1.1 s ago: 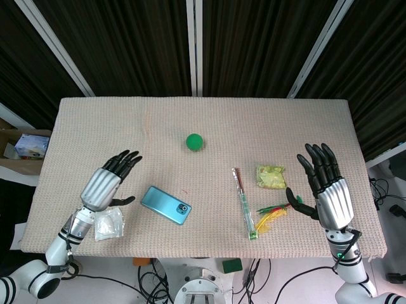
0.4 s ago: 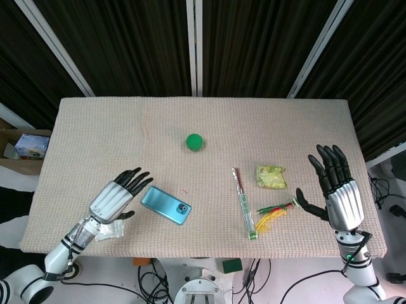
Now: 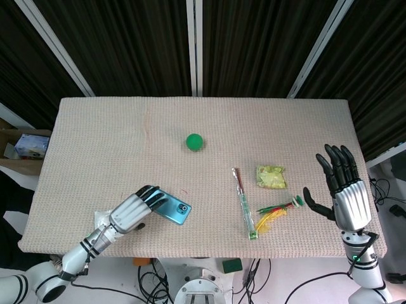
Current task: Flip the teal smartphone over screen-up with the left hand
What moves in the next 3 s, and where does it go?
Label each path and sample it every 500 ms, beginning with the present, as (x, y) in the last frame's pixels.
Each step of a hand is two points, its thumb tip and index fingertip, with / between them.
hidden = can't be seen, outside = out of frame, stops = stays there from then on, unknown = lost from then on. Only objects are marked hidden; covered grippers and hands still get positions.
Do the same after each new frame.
teal smartphone: (166, 205) (166, 205) (166, 205) (169, 204) (173, 195) (174, 184) (178, 177)
left robot hand: (144, 225)/(167, 200) (155, 221)/(174, 199) (160, 216)/(174, 199) (163, 212)/(174, 199) (170, 203)/(178, 190) (176, 186)/(182, 177) (167, 180)/(183, 145)
right robot hand: (305, 188)/(318, 155) (306, 187)/(318, 155) (306, 187)/(317, 155) (307, 188)/(317, 155) (311, 186)/(323, 153) (317, 184)/(329, 151) (318, 184)/(331, 150)

